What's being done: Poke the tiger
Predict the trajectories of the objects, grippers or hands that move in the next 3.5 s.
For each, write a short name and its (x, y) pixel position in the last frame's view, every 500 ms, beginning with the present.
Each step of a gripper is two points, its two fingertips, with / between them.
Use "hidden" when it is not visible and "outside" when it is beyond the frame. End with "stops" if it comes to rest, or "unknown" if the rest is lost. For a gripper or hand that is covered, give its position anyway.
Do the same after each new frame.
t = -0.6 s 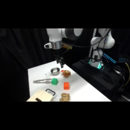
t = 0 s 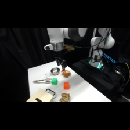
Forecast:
black robot gripper: (58, 65)/(64, 70) (59, 76)/(65, 81) (60, 87)/(67, 92) (61, 95)/(68, 101) (61, 96)/(67, 101) (61, 95)/(67, 101) (60, 88)/(67, 94) (60, 85)/(66, 91)

